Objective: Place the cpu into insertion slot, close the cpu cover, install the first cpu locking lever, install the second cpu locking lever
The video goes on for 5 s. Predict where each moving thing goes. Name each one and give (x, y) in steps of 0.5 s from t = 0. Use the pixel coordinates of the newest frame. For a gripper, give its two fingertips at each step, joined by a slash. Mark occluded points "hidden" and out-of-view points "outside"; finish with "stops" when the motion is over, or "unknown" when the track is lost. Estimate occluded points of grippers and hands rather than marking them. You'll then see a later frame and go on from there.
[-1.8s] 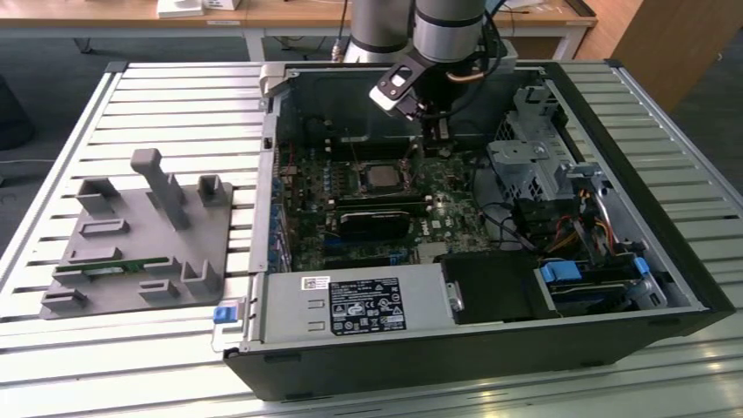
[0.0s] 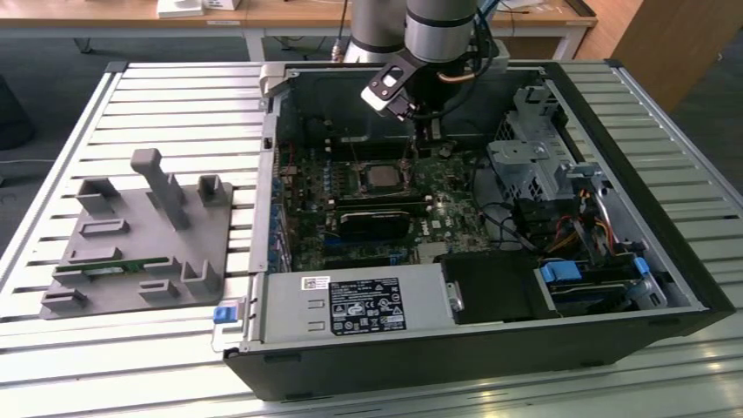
gripper: (422, 163)/(421, 163) (420, 163)/(420, 163) (418, 164)/(417, 163) (415, 164)/(415, 163) (414, 164)/(414, 164) (412, 164)/(412, 164) (410, 164)/(410, 164) (408, 164)/(408, 164) (407, 164)/(407, 164) stops

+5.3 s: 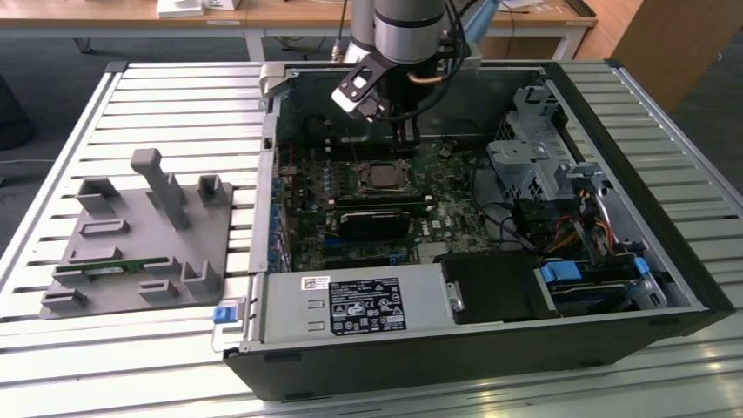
metal cpu locking lever: (398, 150) (396, 150) (394, 152) (391, 154) (387, 157) (386, 160) stops
gripper: (400, 165)/(400, 164) (394, 166)/(394, 166) (392, 171)/(391, 170) (386, 173)/(386, 173) (381, 176)/(381, 176) (377, 179)/(377, 179) (375, 180)/(375, 180) (373, 181)/(373, 181) stops

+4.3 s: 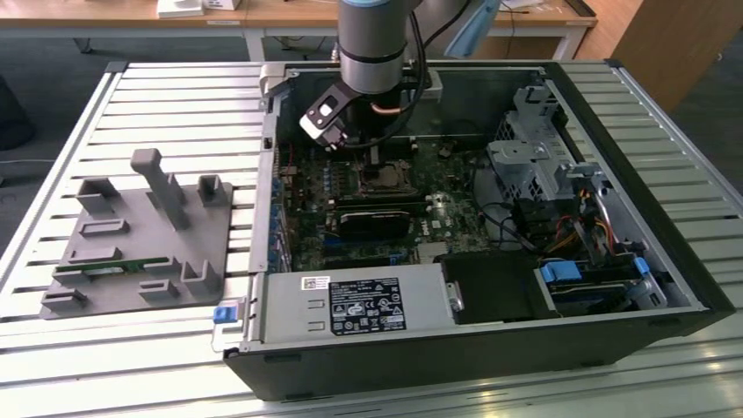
gripper: (370, 184)/(370, 184) (369, 184)/(369, 184) (370, 180)/(370, 180) (370, 179)/(370, 178) (370, 177)/(370, 176) (370, 174)/(370, 174) (370, 171)/(370, 171) (371, 168)/(371, 168) (371, 164)/(371, 164) (371, 160)/(371, 160) (371, 155)/(371, 155)

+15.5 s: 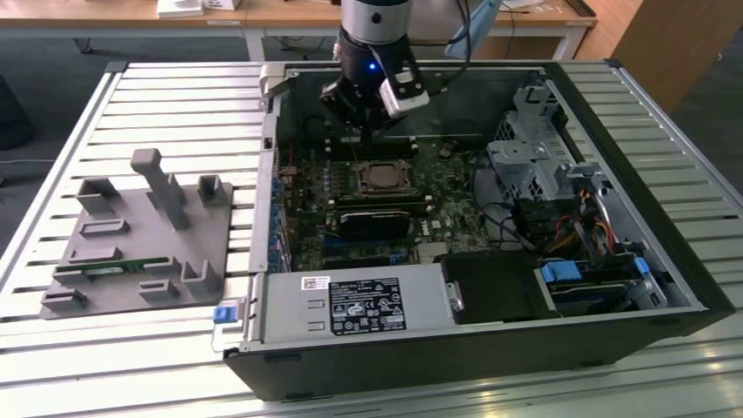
gripper: (365, 153)/(365, 153) (365, 153)/(364, 153) (364, 153)/(364, 153) (364, 153)/(363, 153) (358, 154)/(357, 154) (351, 154)/(350, 154) (348, 155)/(347, 155) (345, 155)/(345, 155) (343, 154)/(343, 154) stops

